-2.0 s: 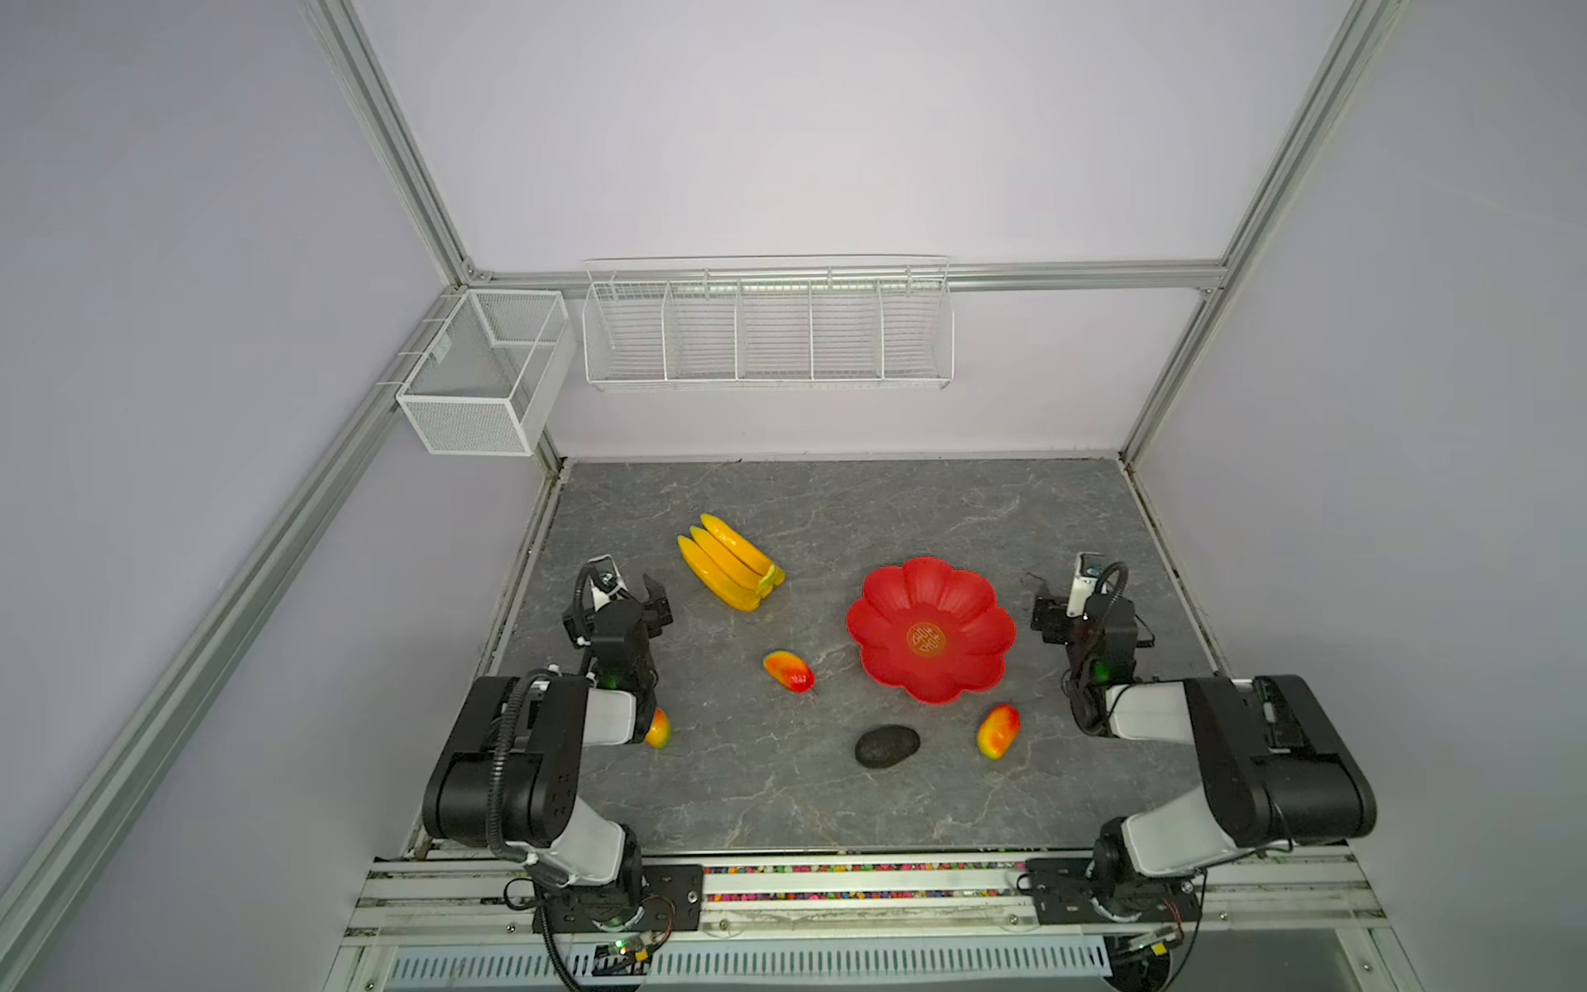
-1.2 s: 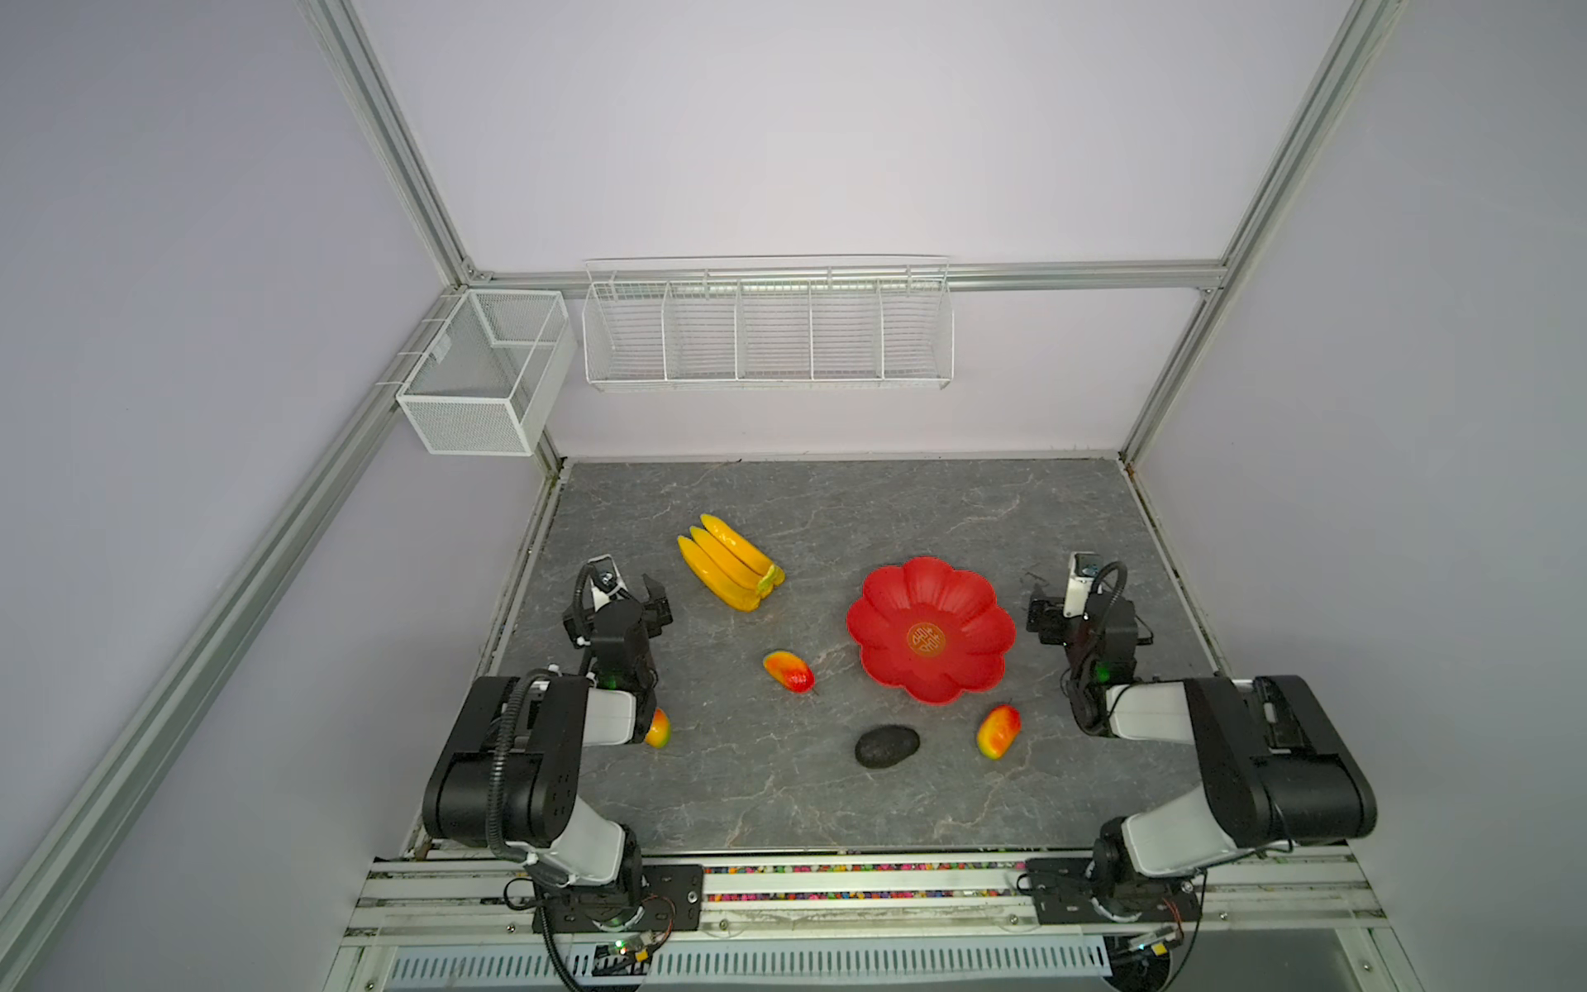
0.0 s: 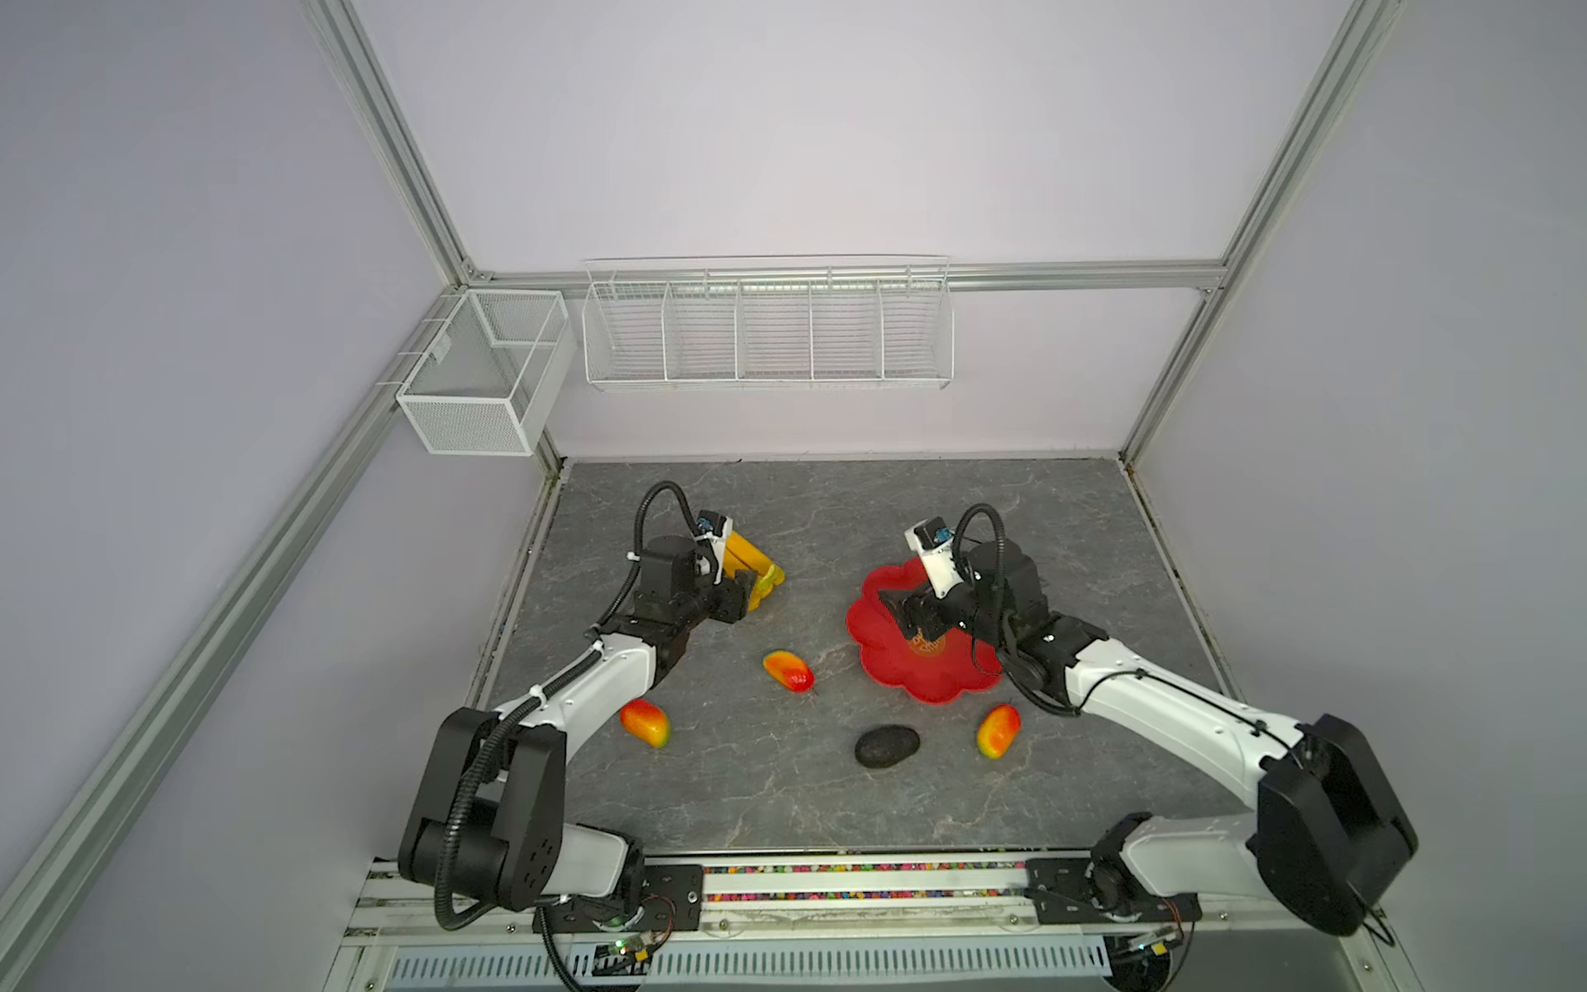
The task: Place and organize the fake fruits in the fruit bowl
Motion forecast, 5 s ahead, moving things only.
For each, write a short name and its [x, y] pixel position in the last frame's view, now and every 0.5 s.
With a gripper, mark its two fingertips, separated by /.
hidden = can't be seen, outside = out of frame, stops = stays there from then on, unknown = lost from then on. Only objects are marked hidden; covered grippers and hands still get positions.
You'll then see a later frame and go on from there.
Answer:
yellow banana bunch: [729, 563] [729, 563] [729, 563] [729, 556] [816, 575] [915, 595] [935, 617] stops
left gripper: [702, 563]/[749, 590] [731, 565]/[771, 595] [735, 565]/[768, 595] [739, 558]/[769, 585] [828, 573]/[851, 603] [935, 590]/[952, 623] [956, 608]/[973, 641] [952, 610]/[974, 645] [858, 687]/[883, 727] [880, 717]/[858, 779] [915, 717]/[883, 781]
right gripper: [883, 595]/[920, 632] [868, 630]/[903, 667] [868, 630]/[903, 667] [870, 622]/[905, 662] [925, 603]/[952, 647] [1004, 665]/[1024, 719] [1007, 683]/[1026, 734] [1007, 684]/[1024, 734] [960, 692]/[994, 739] [942, 719]/[984, 764] [942, 717]/[984, 761]

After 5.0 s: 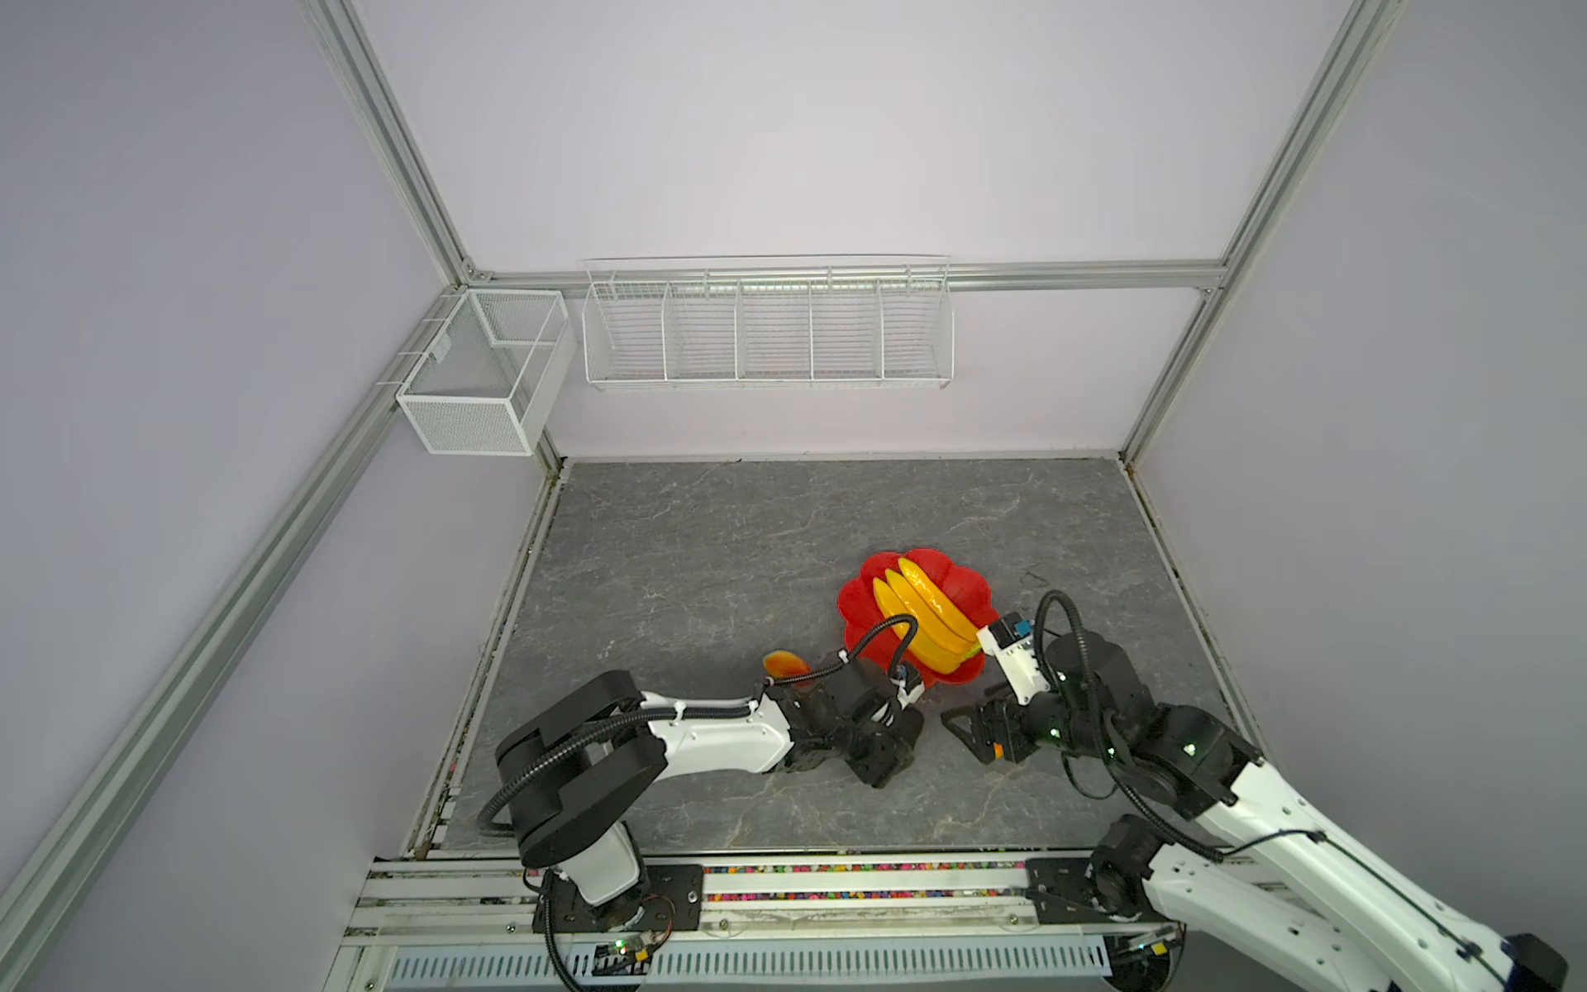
dark avocado: [895, 739] [900, 717] hidden hidden [883, 632] stops
small red-orange mango: [789, 670] [789, 670] hidden [789, 670] [789, 670] [793, 670] hidden hidden hidden [858, 565] [862, 576]
left gripper: [915, 717]/[883, 781] [927, 699]/[875, 764] [897, 639]/[884, 689] [885, 614]/[885, 660] [883, 611]/[877, 662] [803, 638]/[818, 694] [790, 639]/[807, 694] [805, 643]/[816, 690] [820, 629]/[826, 672] [850, 572]/[863, 611] [863, 559]/[880, 595]
right gripper: [942, 717]/[984, 761] [947, 709]/[987, 756] [954, 697]/[992, 742] [957, 690]/[993, 735] [957, 689]/[992, 734] [913, 705]/[958, 748] [887, 717]/[936, 759] [885, 717]/[934, 759] [901, 699]/[947, 741] [928, 670]/[965, 712] [940, 657]/[972, 699]

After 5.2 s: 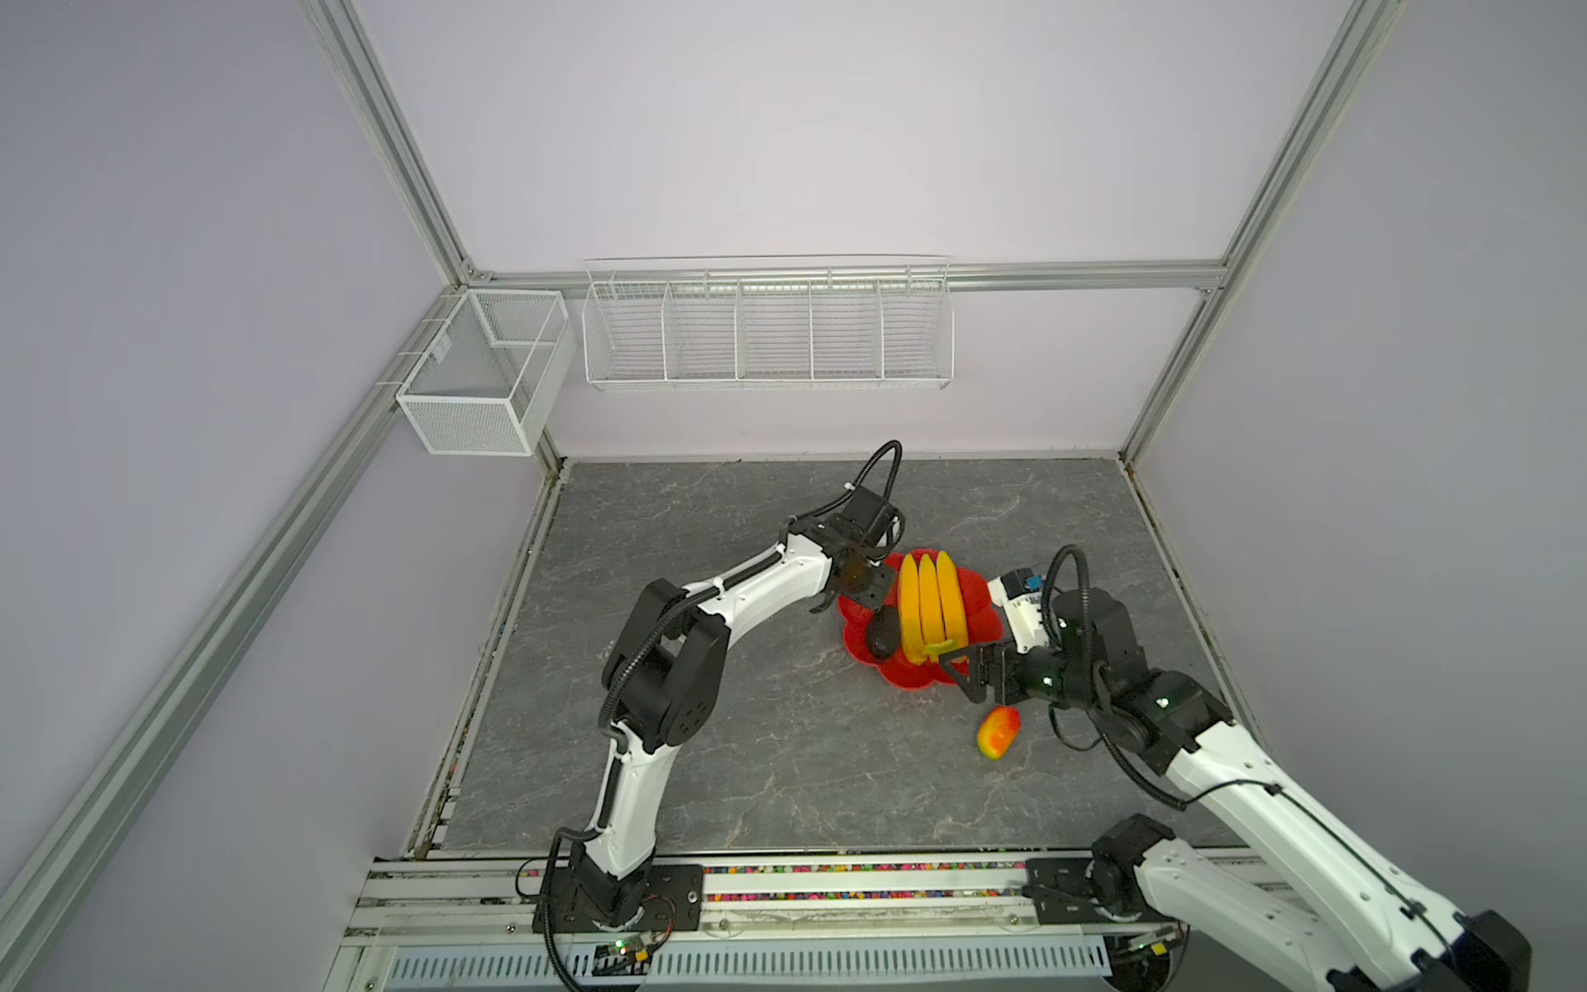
red-yellow mango: hidden hidden [645, 722] hidden hidden [811, 588] [846, 610] [861, 621] stops
left gripper: [863, 568]/[880, 603] [818, 584]/[843, 619] [728, 627]/[765, 657] [651, 692]/[697, 717] [650, 685]/[695, 703] [740, 616]/[772, 645] [835, 596]/[858, 631] [854, 606]/[878, 642] [866, 596]/[885, 636] [872, 629]/[881, 673] [867, 680]/[871, 724]
right gripper: [940, 657]/[972, 699] [917, 673]/[955, 713] [867, 706]/[917, 741] [823, 736]/[875, 766] [841, 715]/[891, 748] [918, 677]/[957, 716] [957, 681]/[992, 723] [967, 684]/[997, 725] [984, 690]/[1005, 730] [990, 703]/[1012, 738] [988, 687]/[1013, 718]

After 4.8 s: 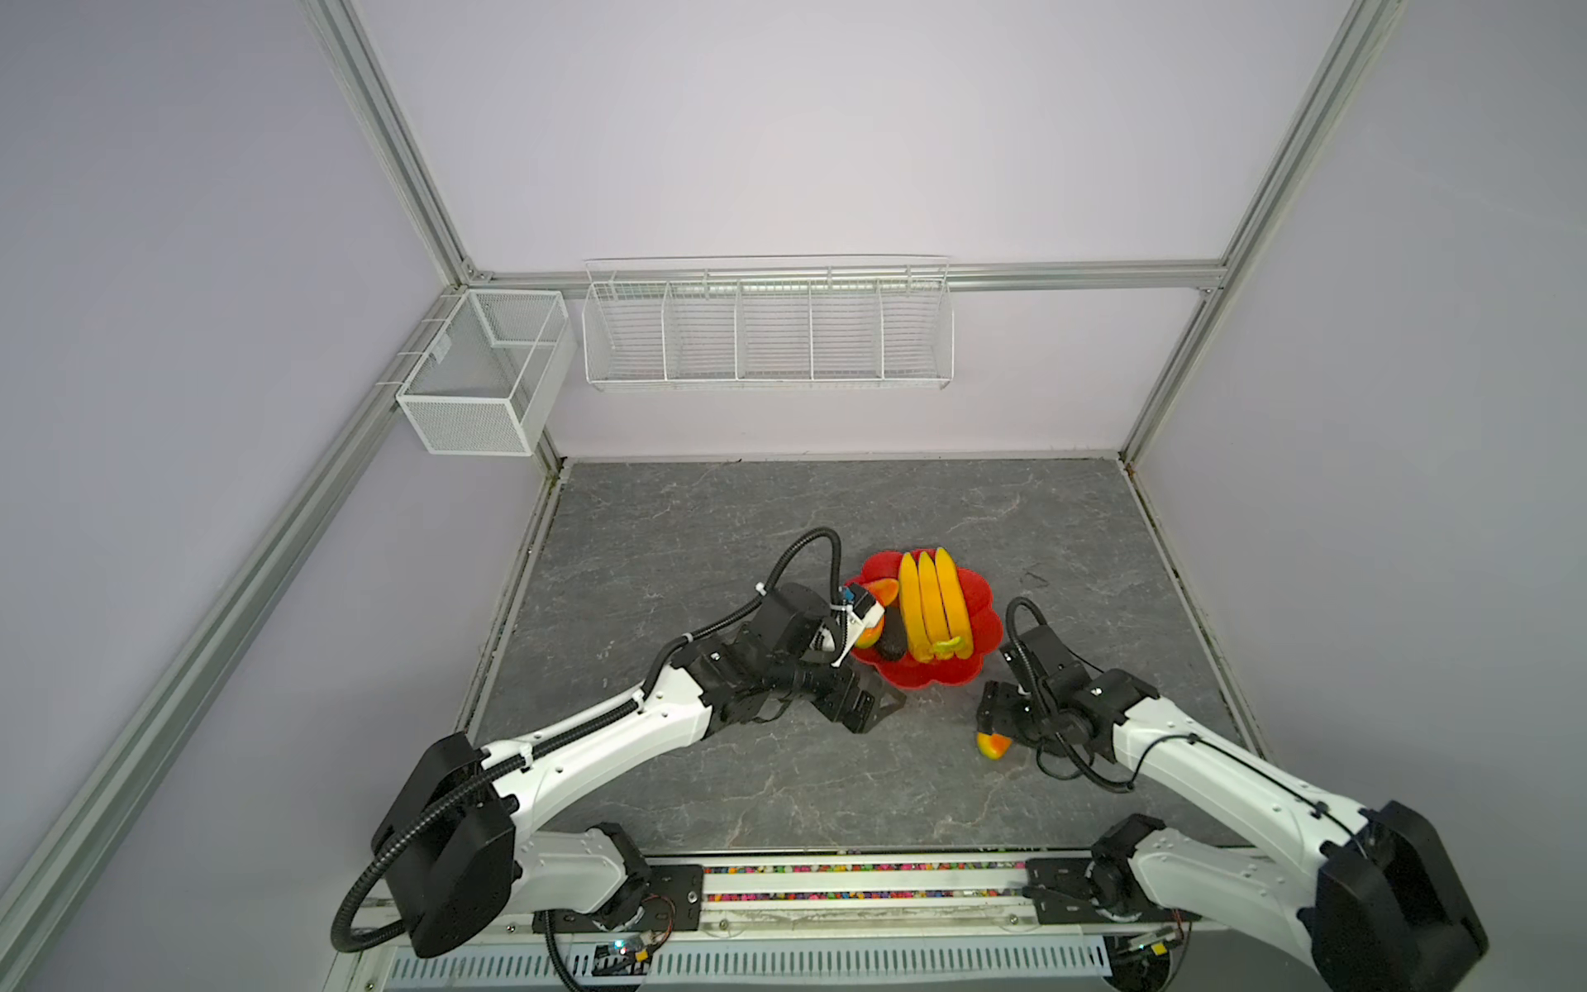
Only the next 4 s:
red-yellow mango: [997, 732] [1006, 684] [1001, 625] [977, 611] stops
left gripper: [868, 682]/[873, 727] [865, 678]/[868, 721] [869, 669]/[870, 711] [873, 665]/[870, 707] [863, 656]/[863, 697] [787, 594]/[807, 624] [637, 590]/[707, 585] [584, 604]/[662, 590] [587, 592]/[656, 578]
right gripper: [982, 709]/[1012, 739] [994, 662]/[1015, 694] [988, 602]/[1003, 637] [964, 586]/[977, 618] [969, 589]/[984, 622] [1039, 578]/[1050, 619] [1061, 604]/[1088, 642] [1040, 613]/[1104, 627] [1036, 595]/[1112, 603]

